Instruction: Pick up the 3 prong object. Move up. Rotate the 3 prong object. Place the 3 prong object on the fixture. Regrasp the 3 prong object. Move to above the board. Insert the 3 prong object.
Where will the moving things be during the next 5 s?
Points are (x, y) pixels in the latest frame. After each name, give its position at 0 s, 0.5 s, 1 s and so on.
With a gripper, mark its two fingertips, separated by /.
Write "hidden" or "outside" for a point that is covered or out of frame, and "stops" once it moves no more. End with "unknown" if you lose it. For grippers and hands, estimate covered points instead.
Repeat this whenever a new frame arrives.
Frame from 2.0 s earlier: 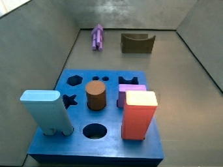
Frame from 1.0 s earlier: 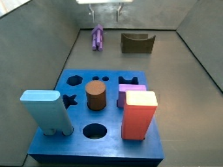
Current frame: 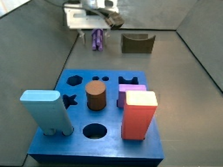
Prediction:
purple three-prong object: (98, 37) (97, 37) (96, 37) (97, 30) (98, 22) (99, 14) (101, 13) (103, 14) (105, 15) stops
gripper: (105, 43)/(87, 44) (99, 45)/(91, 45) (100, 45)/(92, 45) (100, 45)/(92, 45) (101, 36)/(92, 36) (105, 22)/(96, 23) (104, 22)/(95, 21) (103, 22)/(96, 21) (102, 23)/(97, 20) (101, 23)/(99, 20) (99, 23)/(100, 20)

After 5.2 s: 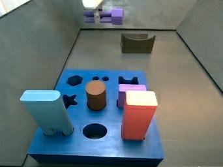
purple three-prong object: (105, 17) (105, 18) (105, 19) (102, 19) (99, 21) (98, 26) (98, 39) (100, 43) stops
gripper: (99, 23)/(101, 20) (97, 23)/(102, 20) (96, 23)/(103, 20) (96, 22)/(104, 21) (95, 22)/(104, 21) (95, 27)/(104, 27) (96, 39)/(104, 39) (92, 42)/(110, 41) (91, 31)/(110, 30) (90, 18)/(110, 17) (90, 22)/(109, 18)

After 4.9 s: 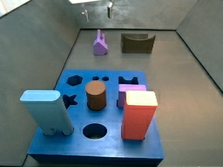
gripper: (90, 22)/(109, 18) (91, 23)/(107, 18) (94, 24)/(104, 17) (98, 24)/(101, 17) (102, 24)/(97, 17) (105, 23)/(94, 18) (108, 22)/(92, 18) (109, 21)/(90, 20) (109, 22)/(89, 22) (109, 33)/(90, 33) (109, 42)/(91, 42)

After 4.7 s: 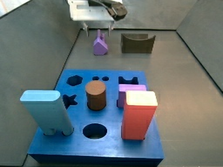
purple three-prong object: (100, 44) (99, 42) (98, 39) (97, 28) (97, 15) (100, 6) (107, 2) (116, 1) (126, 2) (139, 4) (146, 1)
gripper: (109, 36)/(90, 36) (105, 43)/(95, 44) (104, 36)/(96, 36) (104, 27)/(96, 27) (104, 13)/(95, 14) outside outside outside outside (142, 4)/(131, 5) (149, 5)/(138, 5)

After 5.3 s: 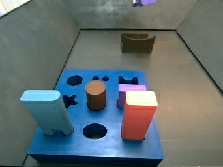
purple three-prong object: (146, 0) (145, 14) (143, 29) (143, 33) stops
gripper: (148, 5)/(137, 6) (145, 23)/(135, 23) (144, 40)/(135, 40) (151, 34)/(131, 33) (155, 16)/(132, 15) (162, 4)/(136, 2) outside outside outside outside outside

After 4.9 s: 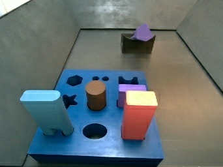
purple three-prong object: (143, 33) (143, 33) (143, 33) (143, 33) (143, 33) (143, 33) (143, 33) (144, 31) (147, 16) hidden hidden
gripper: outside outside outside outside (156, 6)/(131, 5) (152, 24)/(130, 23) (150, 38)/(129, 38) (147, 35)/(138, 35) (154, 19)/(143, 19) outside outside

